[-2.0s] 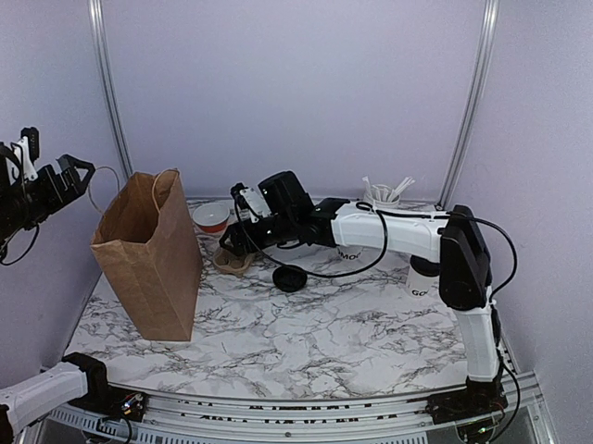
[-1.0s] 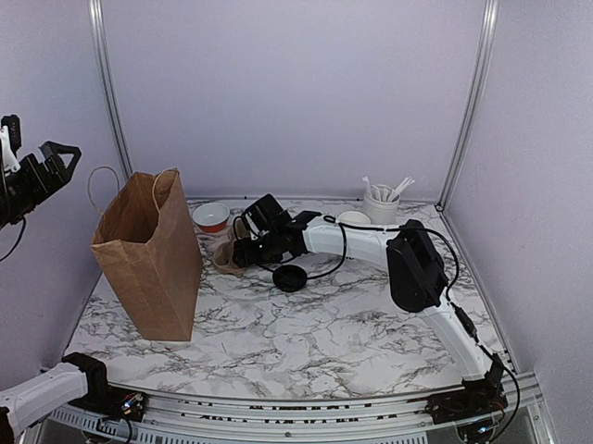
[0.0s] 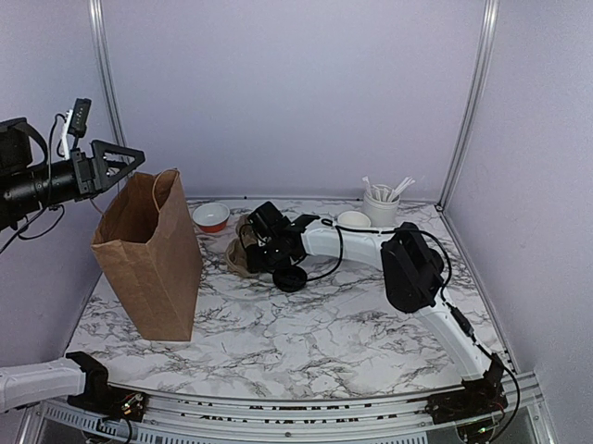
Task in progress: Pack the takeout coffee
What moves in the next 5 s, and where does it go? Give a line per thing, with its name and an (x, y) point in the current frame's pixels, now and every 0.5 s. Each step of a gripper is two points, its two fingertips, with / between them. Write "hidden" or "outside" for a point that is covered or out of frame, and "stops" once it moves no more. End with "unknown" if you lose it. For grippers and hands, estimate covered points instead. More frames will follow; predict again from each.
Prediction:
black cup lid: (290, 278) (292, 281) (293, 282) (295, 284) (309, 291) (330, 302) stops
brown pulp cup carrier: (246, 247) (255, 252) (255, 252) (259, 254) (273, 261) (292, 271) stops
brown pulp cup carrier: (245, 250) (254, 254) (254, 254) (258, 256) (273, 264) (292, 274) stops
robot's left gripper: (128, 167)/(144, 156) (159, 174)/(180, 169) (175, 178)/(198, 176) (184, 180)/(209, 179) (190, 181)/(215, 181) (197, 183)/(224, 184) stops
robot's right gripper: (252, 266)/(269, 263) (263, 268)/(281, 265) (264, 269)/(283, 266) (266, 269)/(278, 267) (289, 278)/(300, 276) (302, 283)/(321, 279) (283, 263)/(303, 259) (264, 283)/(280, 278) (270, 286)/(283, 282) (272, 282)/(283, 279) (274, 283)/(284, 281)

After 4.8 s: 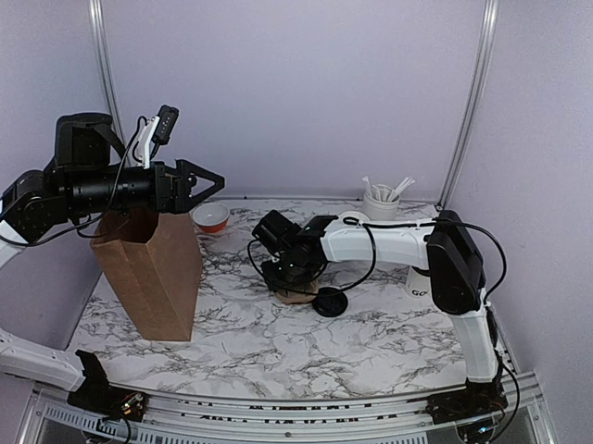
brown pulp cup carrier: (294, 273) (289, 268) (289, 264) (287, 258) (287, 254) (291, 250) (289, 241) (286, 252) (292, 257) (289, 256) (287, 255)
brown pulp cup carrier: (294, 276) (288, 270) (288, 266) (286, 260) (286, 256) (290, 252) (288, 243) (285, 254) (290, 259) (287, 258) (284, 257)
robot's left gripper: (196, 180)/(224, 182) (196, 180)/(223, 182) (195, 180)/(223, 182) (195, 180)/(223, 182) (194, 180)/(223, 182) (182, 177)/(213, 177) (176, 173)/(206, 172) (175, 174)/(205, 172) (205, 219)/(236, 222) (230, 291)/(261, 297) (235, 304)/(263, 305)
robot's right gripper: (274, 283)/(284, 281) (277, 283)/(282, 281) (279, 279)/(281, 279) (279, 261)/(281, 261) (283, 255)/(284, 255) (289, 251)/(289, 250) (293, 235)/(294, 235) (294, 246)/(294, 246) (298, 254)/(298, 254) (291, 254)/(291, 254) (292, 254)/(292, 254)

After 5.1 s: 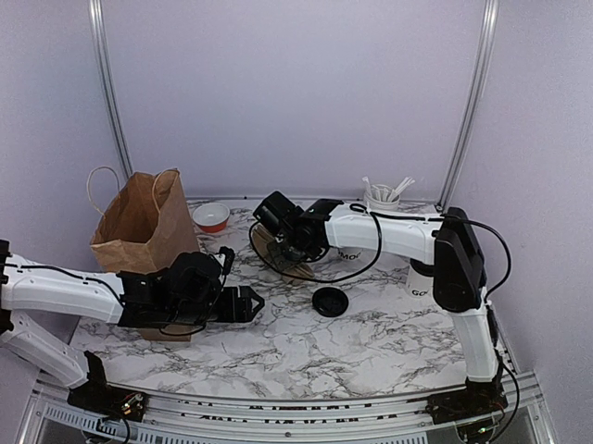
brown pulp cup carrier: (286, 254) (283, 263) (282, 262) (285, 255) (286, 247) (294, 237) (302, 229) (305, 236) (313, 229) (323, 224) (331, 231)
brown pulp cup carrier: (284, 256) (279, 264) (277, 265) (277, 266) (275, 267) (276, 267) (275, 268) (268, 271) (276, 267) (288, 248) (282, 233)
robot's left gripper: (236, 304)/(263, 303) (249, 291)/(274, 282) (256, 282)/(280, 271) (261, 279)/(283, 268) (254, 288)/(272, 280) (261, 275)/(282, 265) (262, 278)/(282, 269) (250, 285)/(266, 278) (253, 287)/(268, 281) (280, 262)/(294, 254) (284, 244)/(301, 237)
robot's right gripper: (290, 255)/(290, 255) (292, 261)/(292, 261) (293, 258)/(293, 258) (296, 252)/(296, 252) (298, 246)/(298, 246) (302, 243)/(302, 243) (315, 228)/(315, 228) (317, 235)/(317, 235) (324, 236)/(324, 236) (338, 228)/(338, 228) (346, 234)/(346, 234)

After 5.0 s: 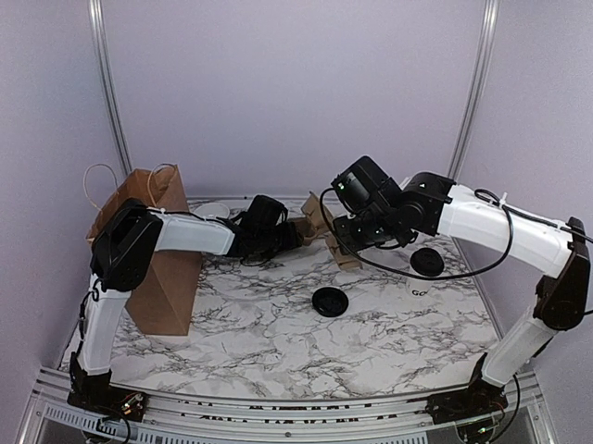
brown pulp cup carrier: (332, 231) (340, 266) (322, 294) (300, 310) (299, 311) (298, 312) (285, 319) (277, 324) (277, 324) (277, 324) (291, 322)
robot's left gripper: (284, 246)/(302, 239) (283, 268)/(304, 263) (260, 272)/(283, 269) (237, 266)/(260, 264) (225, 259)/(249, 257) (225, 248)/(249, 244) (223, 224)/(246, 219) (213, 199)/(236, 193) (166, 168)/(187, 158) (130, 155)/(153, 143) (63, 161)/(98, 140)
robot's right gripper: (346, 235)/(346, 235) (354, 265)/(354, 265) (334, 293)/(334, 293) (290, 316)/(298, 312) (256, 323)/(273, 317) (310, 307)/(319, 306) (292, 326)/(298, 325) (271, 308)/(288, 305) (269, 306)/(290, 301) (270, 304)/(285, 300) (291, 305)/(296, 304)

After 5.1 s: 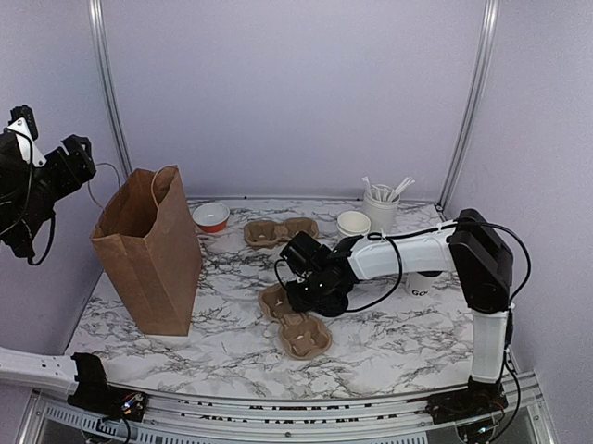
brown paper bag: (152, 251) (152, 251) (152, 251) (152, 251) (152, 251) (152, 251) (152, 251) (153, 251) (159, 246) (165, 241) (171, 238)
black cup lid: (330, 302) (354, 295) (363, 293) (363, 293) (364, 292) (364, 292) (364, 292) (364, 292) hidden hidden hidden
brown pulp cup carrier: (295, 321) (327, 318) (338, 316) (338, 315) (337, 314) (337, 314) (337, 314) (337, 314) (334, 313) (331, 313) (324, 313)
robot's left gripper: (53, 164)/(90, 142) (36, 186)/(74, 162) (69, 191)/(100, 169) (66, 175)/(95, 153) (81, 177)/(108, 161) (95, 182)/(112, 175) (105, 202)/(122, 195) (118, 207)/(123, 206) (138, 189)/(138, 189) (143, 187)/(143, 187) (146, 188)/(146, 188)
robot's right gripper: (297, 304)/(301, 303) (331, 302)/(335, 302) (343, 298)/(348, 297) (338, 290)/(345, 289) (334, 280)/(343, 279) (331, 270)/(340, 268) (330, 268)/(339, 266) (330, 266)/(340, 264) (348, 282)/(358, 280) (354, 332)/(377, 327) (328, 339)/(357, 338)

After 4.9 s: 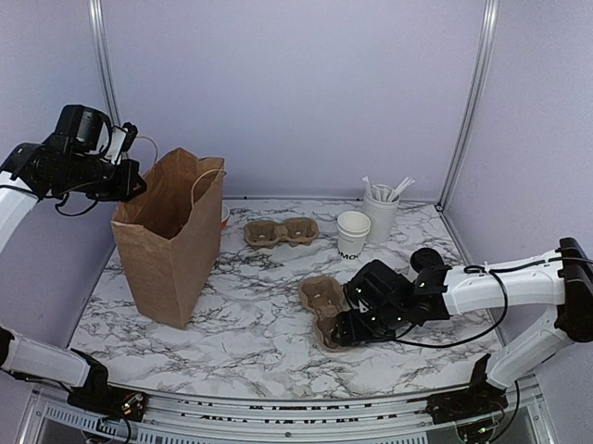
brown paper bag: (170, 237) (173, 240) (173, 241) (172, 241) (173, 242) (173, 242) (174, 243) (176, 245) (177, 247) (180, 249) (183, 252)
brown pulp cup carrier: (329, 313) (296, 306) (289, 305) (289, 305) (288, 305) (287, 305) (287, 304) (291, 299) (294, 294) (296, 287) (300, 277)
robot's left gripper: (145, 188)/(145, 188) (147, 192)/(147, 192) (148, 194)/(148, 194) (146, 193)/(146, 193) (147, 194)/(147, 194) (148, 194)/(148, 194) (150, 195)/(150, 195) (152, 196)/(152, 196) (154, 198)/(154, 198) (158, 201)/(158, 201) (162, 203)/(162, 203)
robot's right gripper: (332, 338)/(360, 336) (275, 333)/(305, 329) (284, 310)/(307, 289) (283, 306)/(296, 286) (281, 313)/(291, 296) (282, 317)/(290, 303) (281, 311)/(286, 303) (287, 307)/(293, 300) (290, 294)/(297, 288) (293, 290)/(300, 284) (298, 277)/(306, 272)

